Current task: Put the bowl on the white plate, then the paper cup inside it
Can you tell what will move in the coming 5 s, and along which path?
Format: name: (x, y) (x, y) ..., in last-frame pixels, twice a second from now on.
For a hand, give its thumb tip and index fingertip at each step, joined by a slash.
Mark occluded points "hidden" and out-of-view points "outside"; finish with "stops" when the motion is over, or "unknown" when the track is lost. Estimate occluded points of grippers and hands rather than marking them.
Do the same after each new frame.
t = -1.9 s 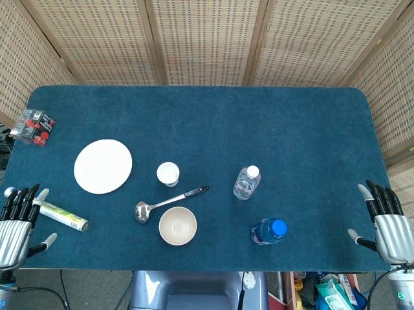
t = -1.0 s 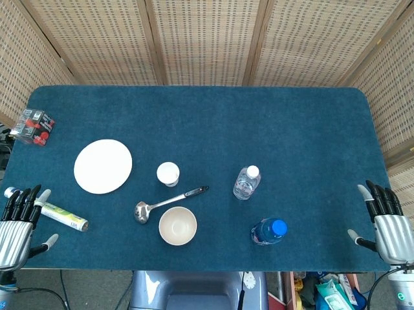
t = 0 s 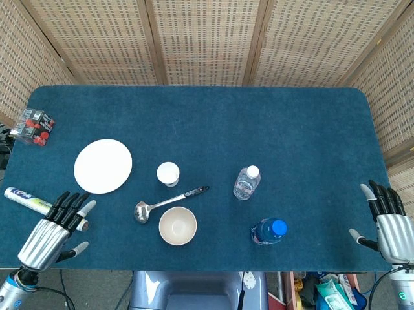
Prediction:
beige bowl: (178, 226) (178, 226) (178, 226) (178, 226) (178, 226) (178, 226) (178, 226) (180, 225) (177, 219) (165, 206) (127, 180)
left robot hand: (87, 243)/(95, 201) (105, 251)/(124, 215) (120, 244)/(136, 220) (136, 240)/(149, 220) (148, 238)/(160, 221) (153, 239)/(165, 223) (159, 239)/(170, 223) (164, 236)/(174, 223) (163, 234)/(172, 221) (152, 224)/(160, 211) (117, 200)/(123, 185)
right robot hand: (351, 230)/(361, 185) (351, 229)/(362, 184) (353, 229)/(364, 183) (354, 228)/(367, 183) (355, 228)/(369, 183) (356, 228)/(370, 183) (358, 228)/(373, 182) (359, 227)/(375, 182) (358, 228)/(375, 182) (358, 228)/(374, 183) (356, 228)/(371, 183)

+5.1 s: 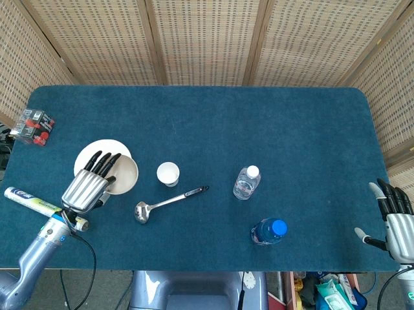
beige bowl: (118, 174) (98, 164) (94, 156) (95, 159) (96, 162) stops
left robot hand: (109, 194)/(115, 180) (92, 185)/(95, 169) (87, 181)/(91, 160) (89, 184)/(94, 161) (93, 187)/(95, 158) (96, 181)/(100, 149) (111, 176)/(119, 147) (146, 183)/(156, 163) (160, 187)/(170, 169) (159, 185)/(168, 170) (163, 185)/(171, 172)
right robot hand: (355, 229)/(370, 183) (354, 229)/(367, 183) (354, 228)/(367, 182) (354, 227)/(368, 182) (353, 228)/(367, 183) (353, 228)/(367, 183) (355, 228)/(371, 183) (359, 228)/(376, 181) (361, 227)/(380, 181) stops

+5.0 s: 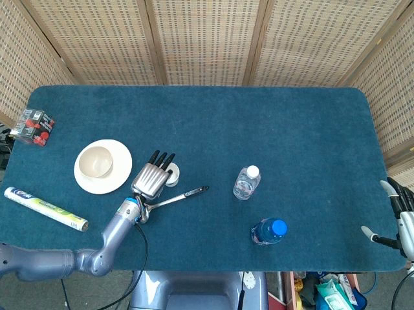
white paper cup: (169, 174) (166, 174) (143, 161) (85, 149) (77, 156) (82, 158) (92, 159) stops
left robot hand: (163, 185)/(171, 172) (160, 185)/(168, 171) (138, 172)/(143, 158) (79, 165)/(82, 147) (71, 169)/(72, 153) (77, 171)/(79, 155) (87, 170)/(89, 154) (92, 171)/(94, 150) (94, 173)/(97, 145) (93, 181)/(94, 138) (75, 223)/(75, 180)

